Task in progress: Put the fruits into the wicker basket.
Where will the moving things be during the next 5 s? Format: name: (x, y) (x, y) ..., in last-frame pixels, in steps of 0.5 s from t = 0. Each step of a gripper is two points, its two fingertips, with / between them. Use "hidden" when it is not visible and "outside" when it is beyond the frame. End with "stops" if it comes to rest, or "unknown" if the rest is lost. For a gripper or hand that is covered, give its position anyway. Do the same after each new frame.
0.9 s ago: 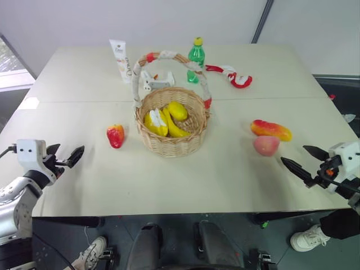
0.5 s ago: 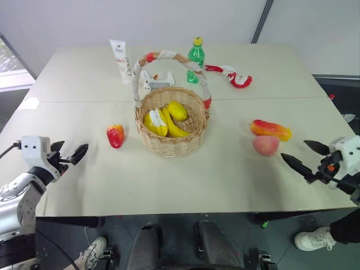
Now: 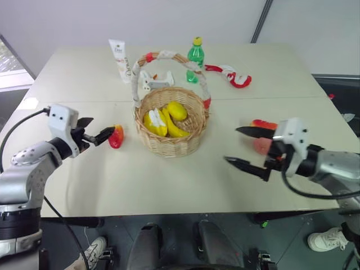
red-yellow apple: (115, 136) (116, 136) (114, 134) (168, 117) (185, 122) (185, 124) (185, 124) (189, 124) (183, 124) (182, 124) hidden
pink peach: (266, 145) (266, 145) (266, 145) (266, 145) (266, 145) (262, 141) (188, 107) (178, 131) (168, 135) stops
long red-orange mango: (271, 130) (271, 130) (271, 130) (271, 130) (271, 130) (271, 130) hidden hidden (266, 128) (266, 126) (225, 123)
left gripper: (94, 118)/(115, 127) (108, 125)/(122, 131) (116, 129)/(125, 132) (167, 102)/(182, 115) (188, 112)/(201, 138) (188, 120)/(199, 148) (142, 118)/(156, 140) (154, 115)/(169, 139) (178, 122)/(190, 149) (181, 124)/(193, 151) (160, 121)/(175, 145)
right gripper: (235, 129)/(223, 157) (214, 130)/(205, 161) (200, 129)/(191, 162) (228, 123)/(215, 149) (267, 130)/(251, 152) (271, 132)/(255, 148) (195, 97)/(181, 119) (220, 107)/(207, 135) (268, 120)/(254, 139) (272, 120)/(261, 134) (226, 108)/(217, 130)

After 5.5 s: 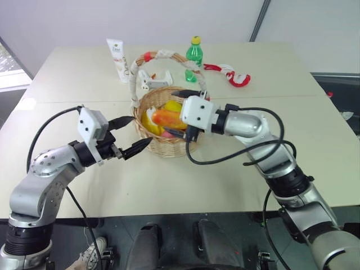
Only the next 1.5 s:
pink peach: (170, 136) (195, 127) (226, 116) (256, 105)
long red-orange mango: (173, 119) (201, 113) (235, 104) (268, 96)
wicker basket: (170, 113) (201, 105) (236, 97) (272, 88)
yellow banana: (172, 126) (198, 119) (229, 110) (260, 101)
yellow lemon: (174, 110) (204, 105) (240, 99) (275, 93)
yellow and white starfruit: (153, 121) (181, 113) (215, 103) (249, 92)
left gripper: (135, 117)/(152, 138) (141, 118)/(158, 137) (148, 119)/(165, 137) (155, 120)/(172, 137)
right gripper: (170, 93)/(163, 127) (207, 94)/(199, 122) (251, 95)/(245, 116) (296, 97)/(290, 110)

